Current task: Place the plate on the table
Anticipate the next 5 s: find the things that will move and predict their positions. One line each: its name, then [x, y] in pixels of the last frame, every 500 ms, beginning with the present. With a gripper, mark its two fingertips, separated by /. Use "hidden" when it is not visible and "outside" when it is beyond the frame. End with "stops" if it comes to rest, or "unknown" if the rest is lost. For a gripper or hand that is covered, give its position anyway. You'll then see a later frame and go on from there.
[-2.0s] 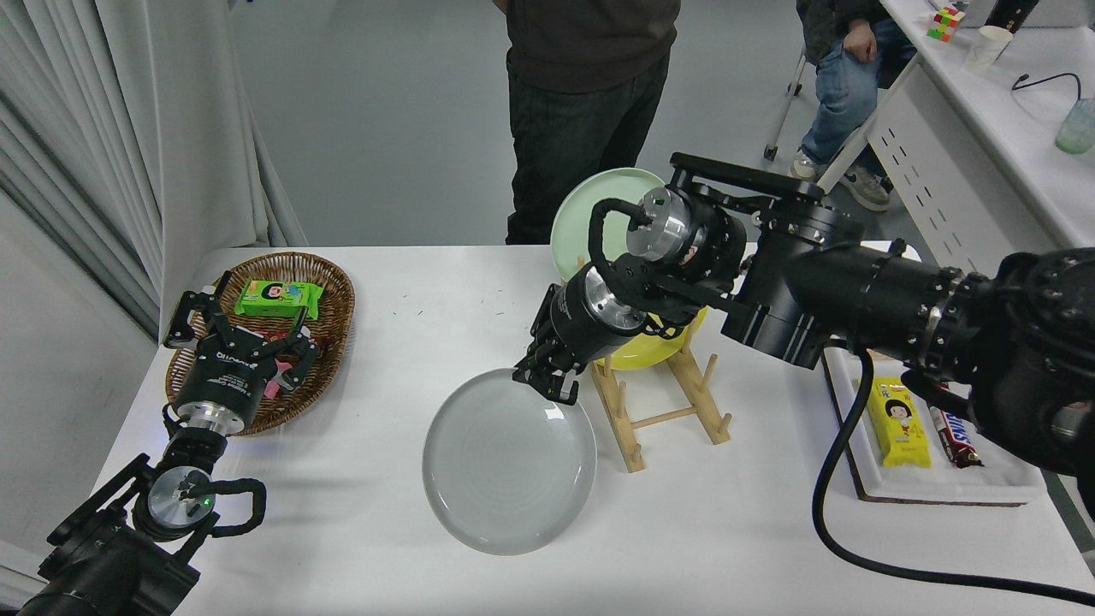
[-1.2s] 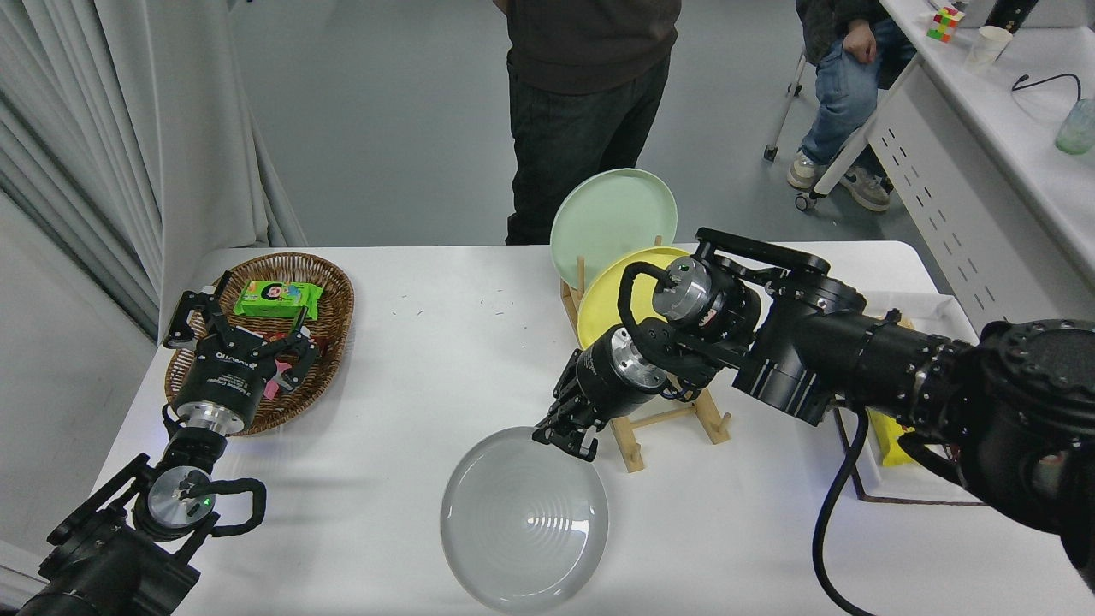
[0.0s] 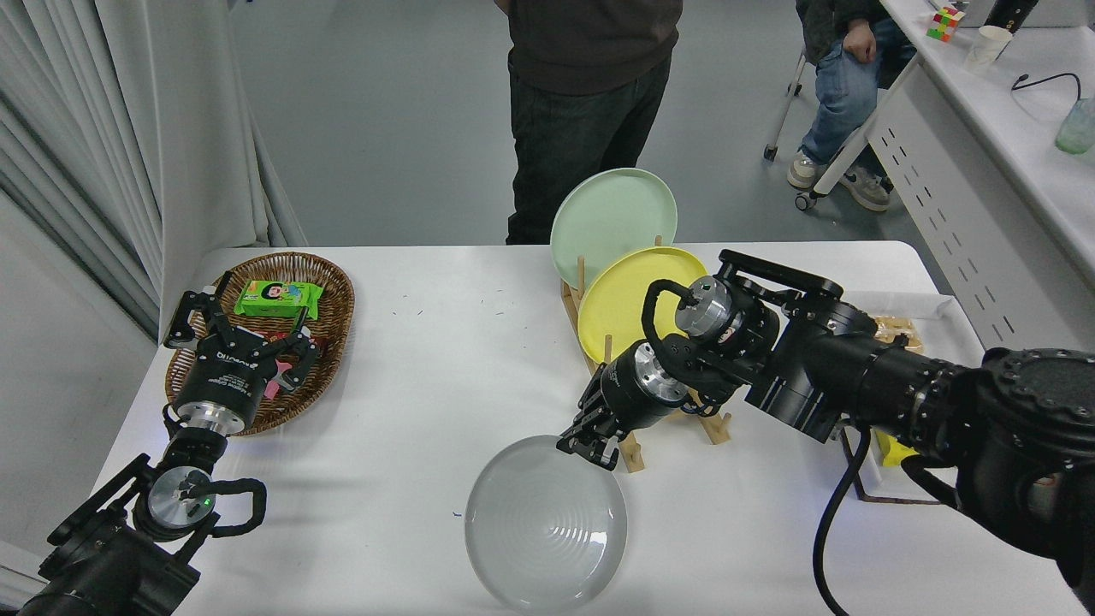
grey plate: [546, 524] [551, 513] [566, 512] [571, 515] [577, 522] stops
robot's right gripper: [563, 444]/[563, 444] [570, 437]/[570, 437] [584, 433]/[584, 433] [588, 434]/[588, 434] [591, 444]/[591, 444] stops

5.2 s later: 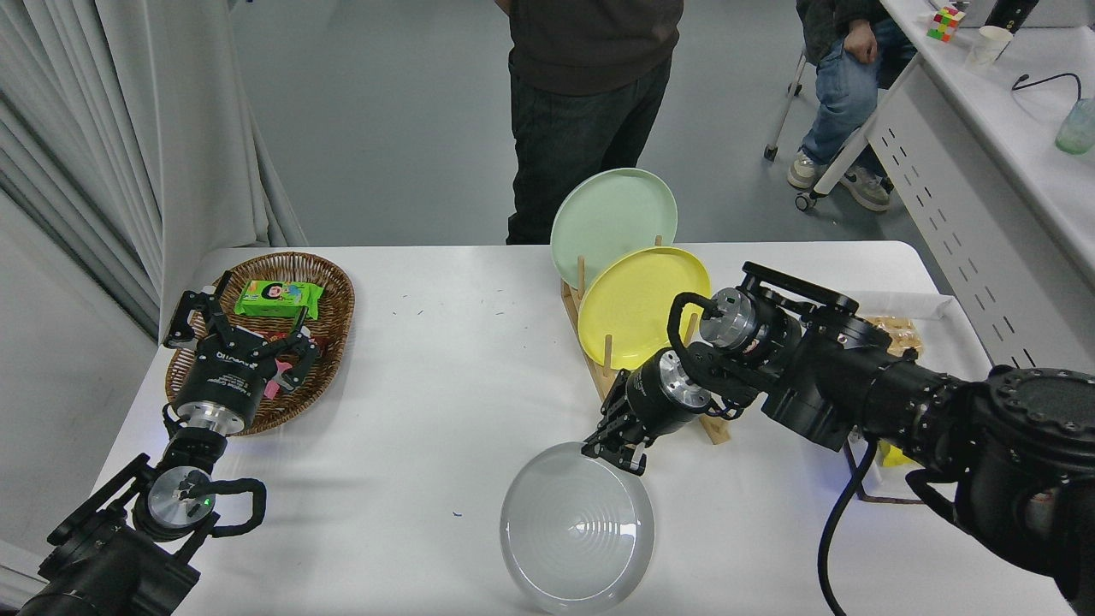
robot's right gripper: [587, 449]/[587, 449] [588, 444]/[588, 445] [588, 425]/[586, 444] [562, 380]/[566, 449] [532, 370]/[544, 444] [506, 355]/[525, 431] [465, 335]/[497, 416] [454, 333]/[493, 413] [439, 254]/[474, 345] [521, 75]/[522, 187] outside/[641, 55]

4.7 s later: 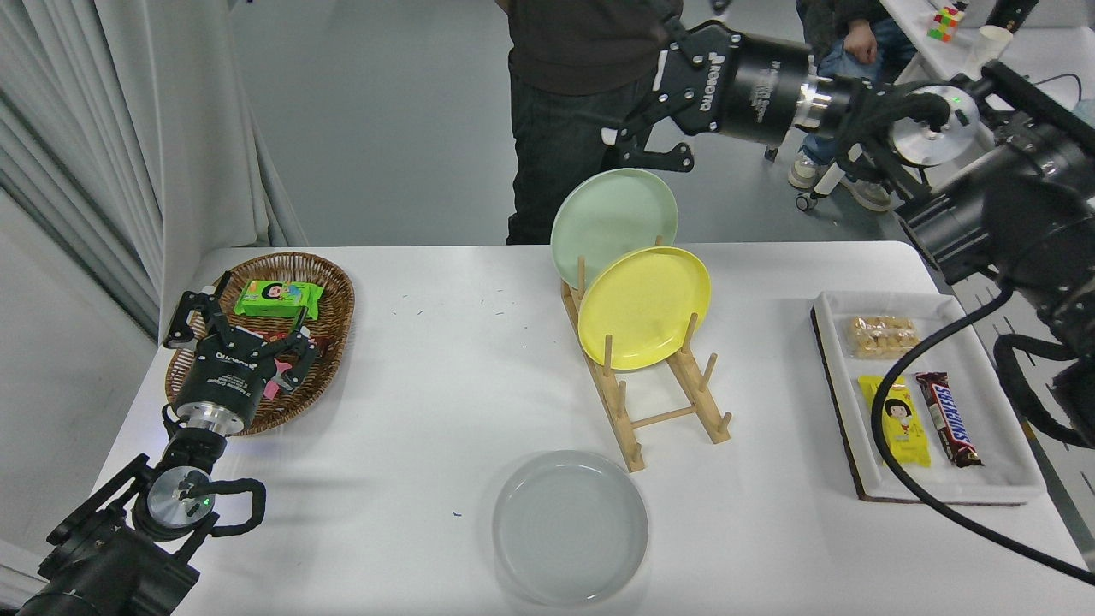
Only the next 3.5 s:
robot's right gripper: outside/[566, 107] outside/[713, 56] [875, 95]/[820, 172] [892, 236]/[841, 292] [879, 277]/[823, 327] [882, 315]/[823, 363] [952, 290]/[877, 325] [950, 272]/[874, 302]

